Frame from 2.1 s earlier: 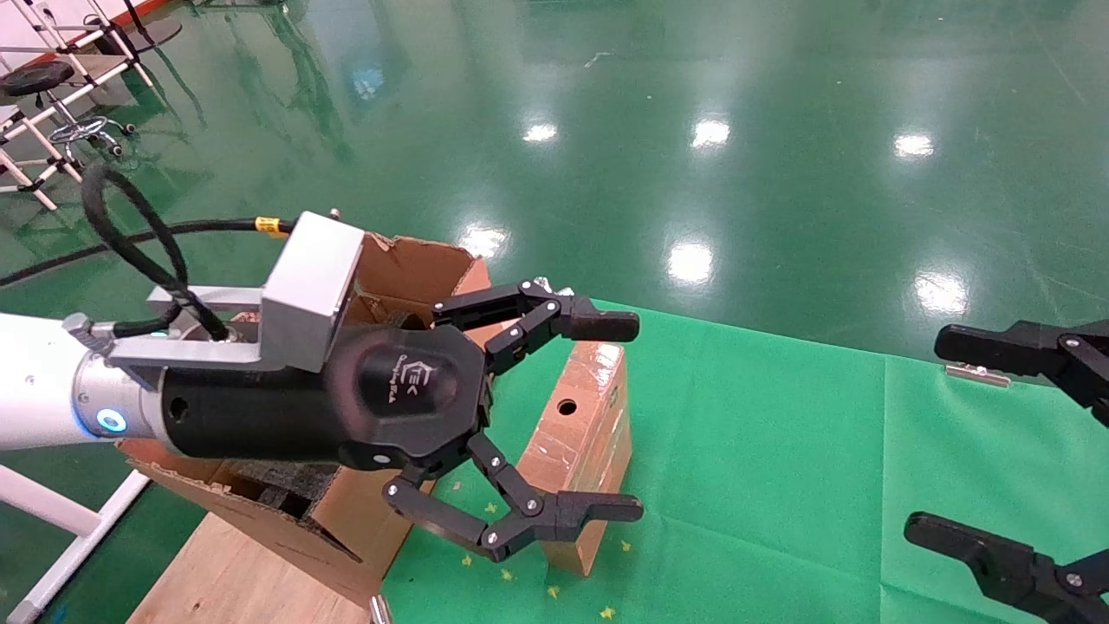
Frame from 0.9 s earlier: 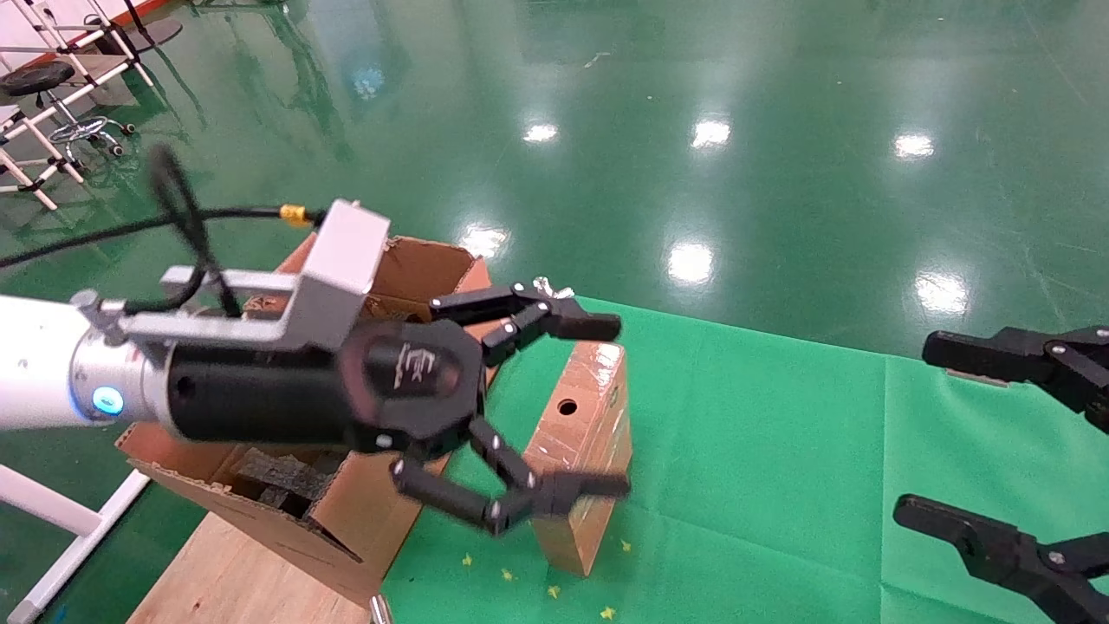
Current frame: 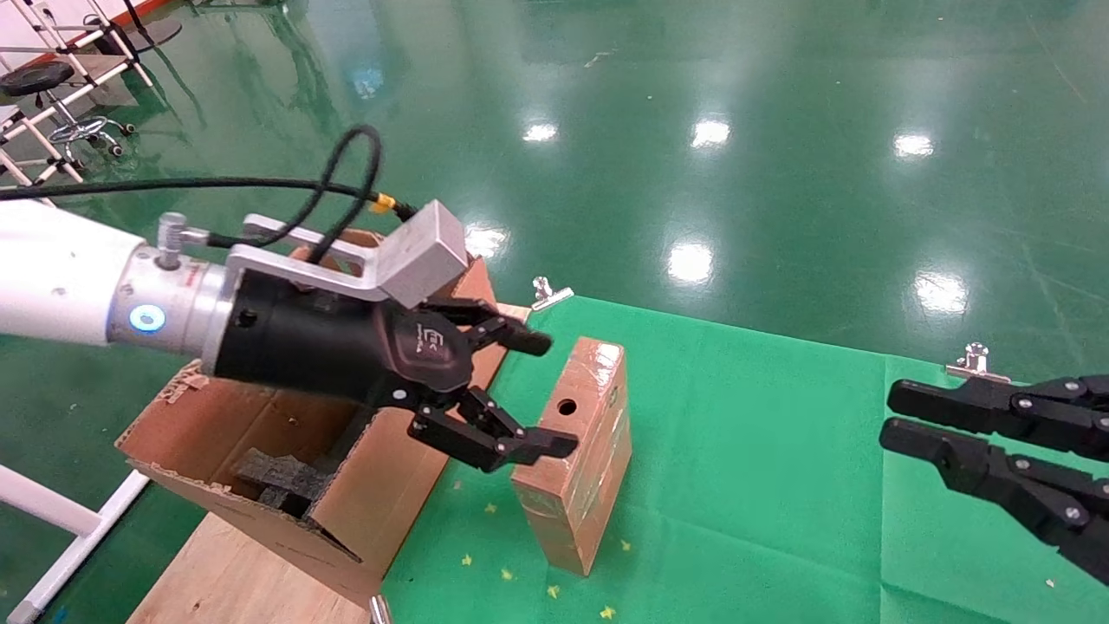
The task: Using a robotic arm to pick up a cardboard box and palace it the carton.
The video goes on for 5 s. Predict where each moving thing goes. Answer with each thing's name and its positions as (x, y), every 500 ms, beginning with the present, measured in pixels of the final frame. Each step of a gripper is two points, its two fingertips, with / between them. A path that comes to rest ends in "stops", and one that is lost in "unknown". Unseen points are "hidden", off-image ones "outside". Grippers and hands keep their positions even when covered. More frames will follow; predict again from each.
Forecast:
small taped cardboard box: (574, 454) (574, 454) (574, 454) (574, 454) (575, 454) (581, 454) (582, 407) (471, 223) (300, 199) (227, 307) (248, 347)
robot's left gripper: (565, 440)/(549, 360) (581, 437)/(547, 379) (600, 458)/(559, 404) (607, 471)/(564, 418) (607, 469)/(567, 420) (603, 462)/(577, 430) (597, 387)/(585, 375) (459, 160)/(450, 156) (278, 183)/(270, 181) (229, 276)/(222, 273) (226, 315)/(219, 312)
robot's right gripper: (1060, 492)/(1068, 443) (1059, 471)/(1061, 460) (1059, 470)/(1060, 461) (1059, 471)/(1061, 460) (1060, 488)/(1066, 446) (1075, 533)/(1091, 416) (1104, 575)/outside outside stops

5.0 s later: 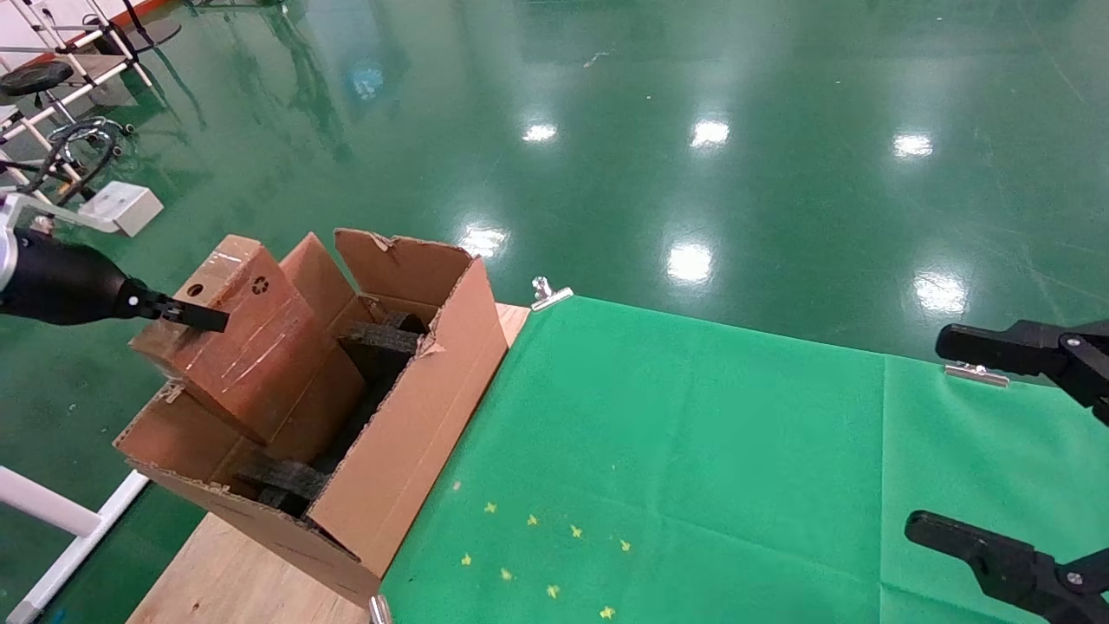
small taped cardboard box: (248, 347) (260, 367) (263, 371) (279, 375) (292, 390) (303, 402) (310, 409) (312, 411) (317, 417) (329, 432) (331, 435)
robot's left gripper: (226, 315)/(219, 312) (237, 337)/(230, 335) (249, 338)/(241, 336) (265, 351)/(258, 349) (283, 377)/(277, 375) (302, 395)/(296, 393) (313, 408)/(308, 406) (312, 406)/(303, 404) (309, 387)/(286, 381) (325, 337)/(282, 326) (381, 242)/(336, 244)

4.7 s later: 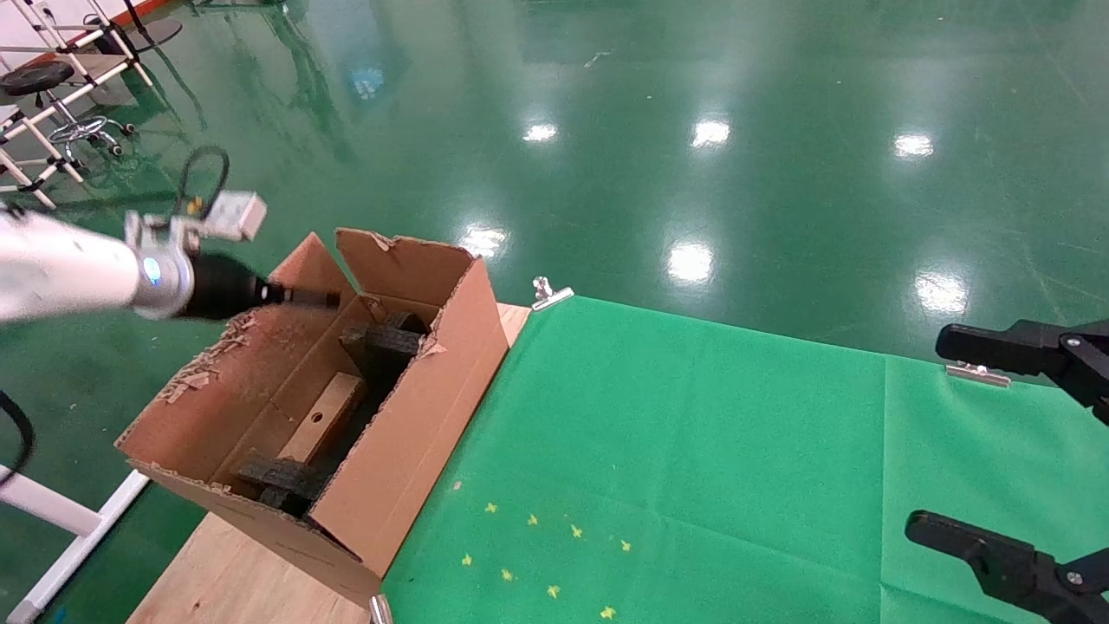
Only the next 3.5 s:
robot's left gripper: (342, 300)/(296, 291) (404, 212)/(365, 223) (431, 199)/(397, 213) (487, 226)/(455, 217) (544, 276)/(519, 235) (594, 358)/(579, 272) (630, 485)/(629, 338) (633, 508)/(635, 350)

